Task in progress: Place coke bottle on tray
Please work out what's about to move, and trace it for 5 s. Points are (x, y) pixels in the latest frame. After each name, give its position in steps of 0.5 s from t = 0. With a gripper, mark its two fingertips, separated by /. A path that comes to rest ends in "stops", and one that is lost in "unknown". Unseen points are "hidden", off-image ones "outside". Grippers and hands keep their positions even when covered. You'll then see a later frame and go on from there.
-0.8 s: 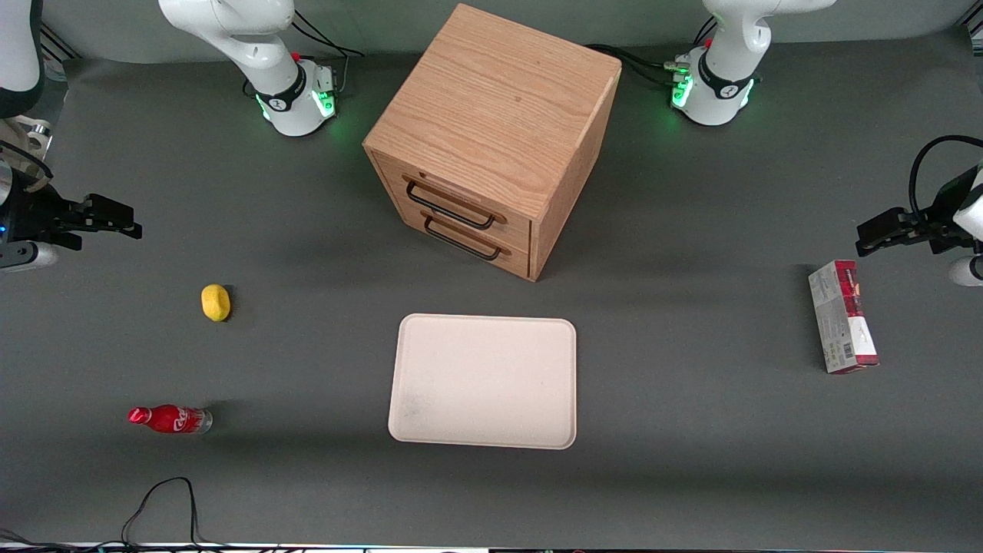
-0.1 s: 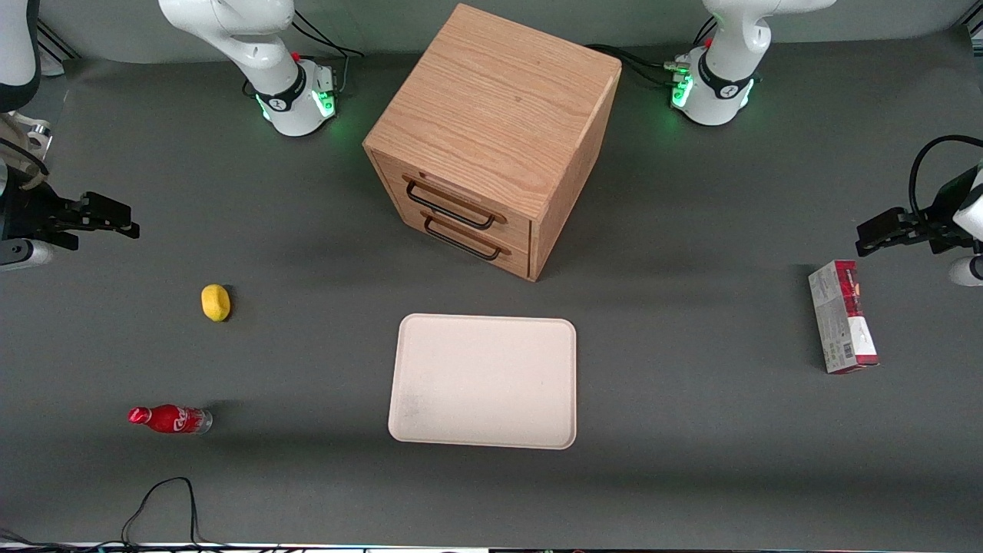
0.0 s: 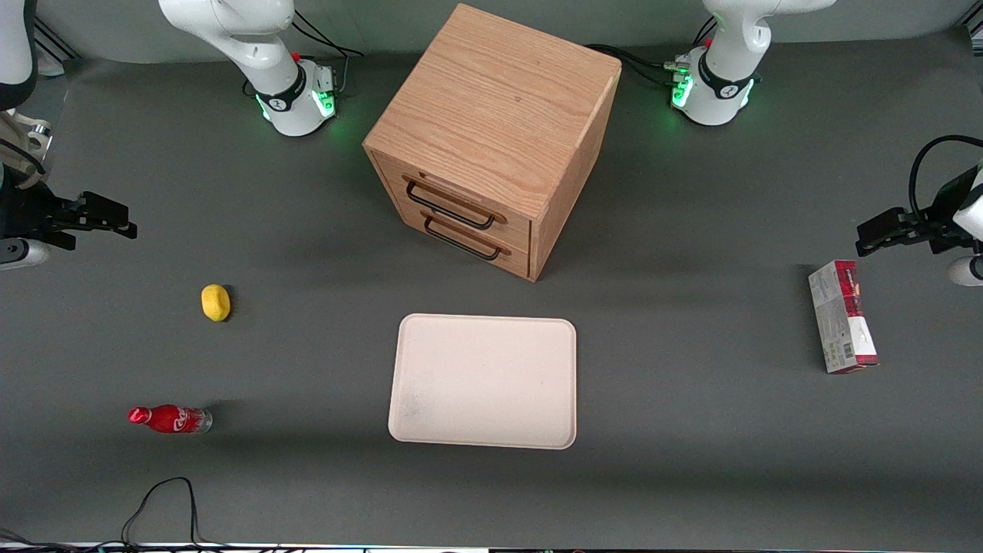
gripper: (77, 244)/(133, 233) (67, 241)/(124, 230) (68, 236)/(125, 226) (66, 232)/(124, 222) (8, 272)/(74, 266) (3, 327)/(67, 316) (73, 382)/(127, 372) (92, 409)/(144, 400) (112, 422)/(162, 412) (120, 426)/(168, 417) (139, 426)/(155, 422)

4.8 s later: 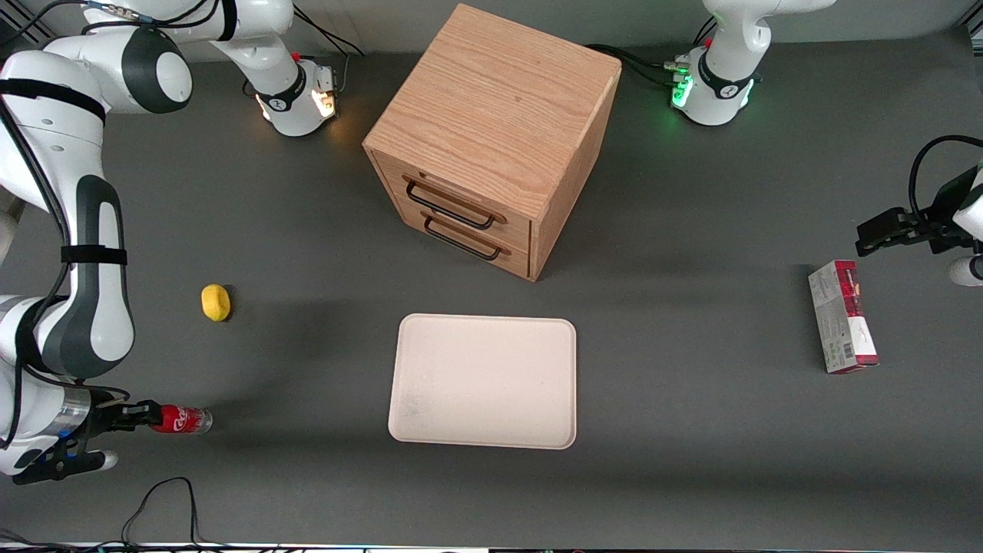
red coke bottle: (174, 418) (172, 409) (164, 391) (128, 333) (146, 302) (266, 321) (361, 361) (397, 391) (408, 402) stops
gripper: (134, 425)/(160, 420) (140, 425)/(156, 422) (124, 402)/(140, 399) (50, 324)/(70, 322) (68, 298)/(87, 296) (226, 316)/(244, 317) (337, 363)/(352, 367) (373, 391)/(387, 395) (380, 399)/(395, 403) (372, 396)/(406, 405) (362, 390)/(407, 402)

